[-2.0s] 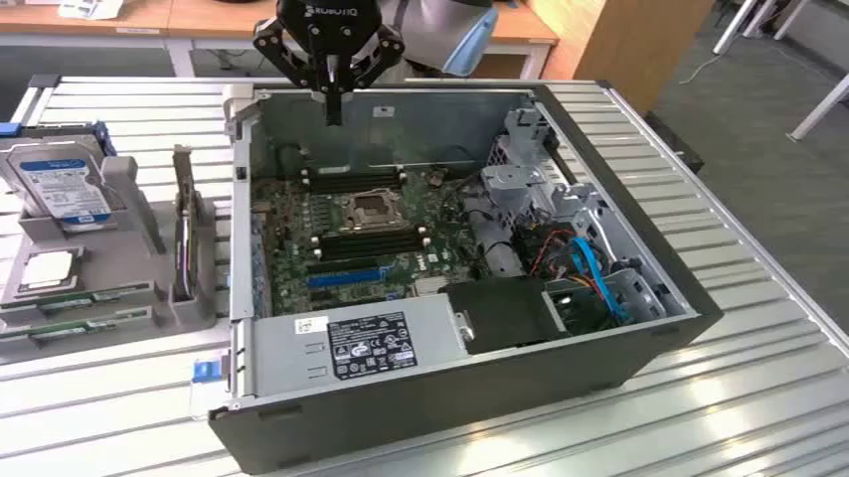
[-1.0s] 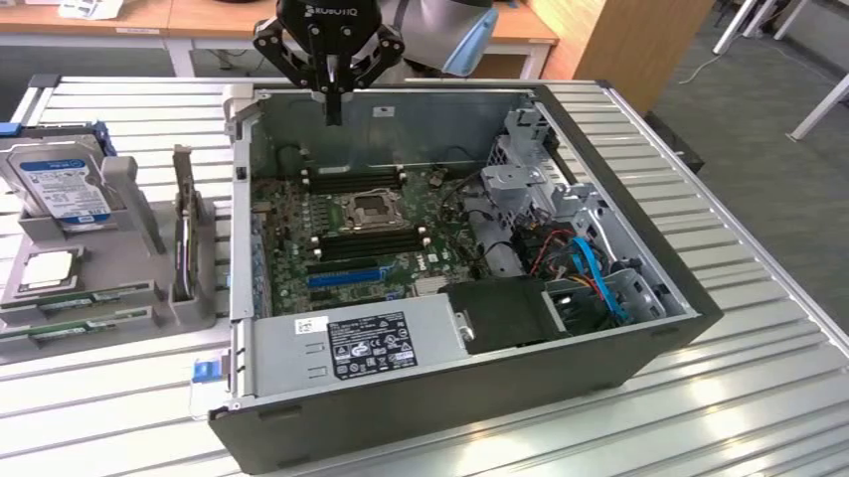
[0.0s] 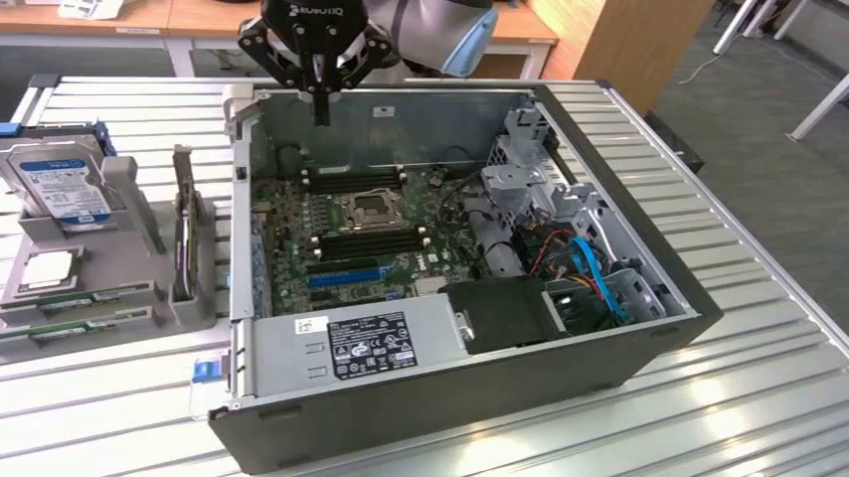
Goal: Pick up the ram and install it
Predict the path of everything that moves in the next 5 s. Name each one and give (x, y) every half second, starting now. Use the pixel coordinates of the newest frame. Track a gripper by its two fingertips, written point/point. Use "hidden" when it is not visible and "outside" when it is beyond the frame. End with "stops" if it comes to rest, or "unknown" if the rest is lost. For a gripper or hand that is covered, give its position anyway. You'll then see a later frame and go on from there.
gripper: (323, 121)/(323, 121) (311, 121)/(310, 121) (298, 121)/(298, 121) (287, 122)/(286, 122) (277, 122)/(277, 122) (266, 122)/(266, 122) (254, 123)/(254, 123) (242, 123)/(242, 123) (234, 123)/(233, 123) (223, 124)/(223, 124) (212, 124)/(212, 124)

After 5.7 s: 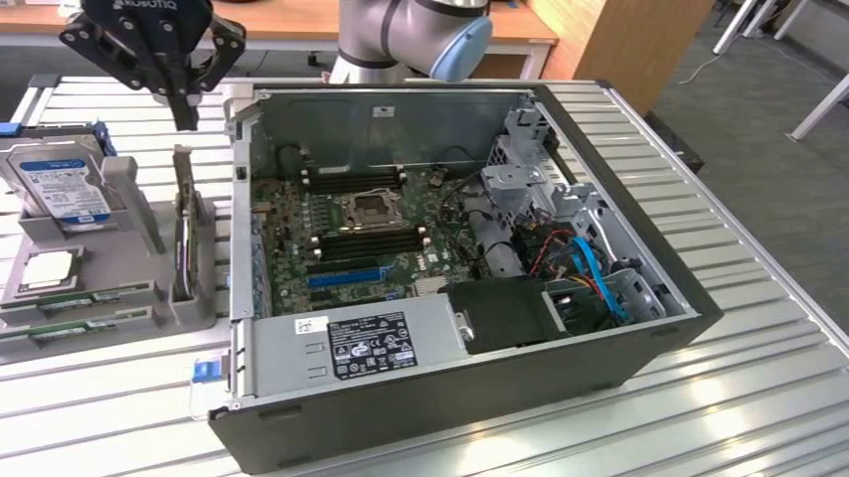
gripper: (192, 124)/(192, 124) (179, 125)/(179, 125) (165, 125)/(164, 125) (149, 126)/(149, 126) (135, 126)/(134, 126) (122, 127)/(122, 127) (107, 127)/(107, 127) (87, 128)/(87, 128) (72, 128)/(72, 128) (56, 129)/(55, 129) (40, 129)/(40, 129)

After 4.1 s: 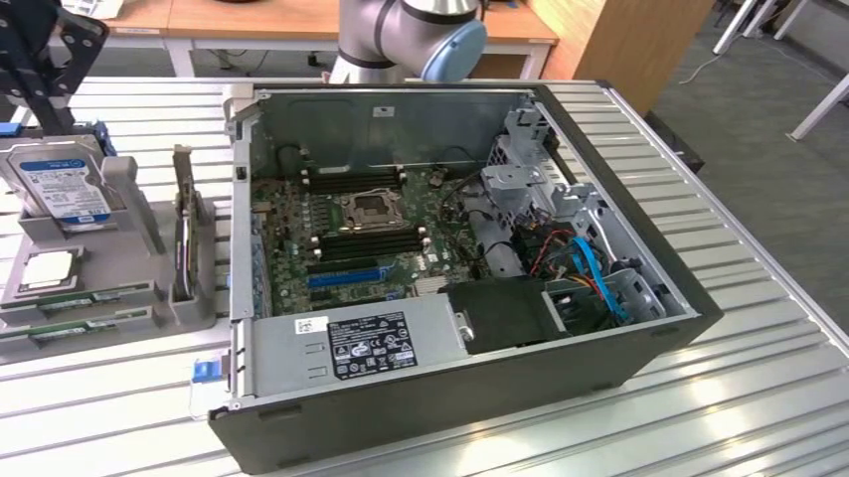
gripper: (69, 128)/(68, 128) (53, 129)/(52, 129) (37, 129)/(37, 129) (22, 130)/(22, 130) (8, 130)/(7, 130) outside outside outside outside outside outside

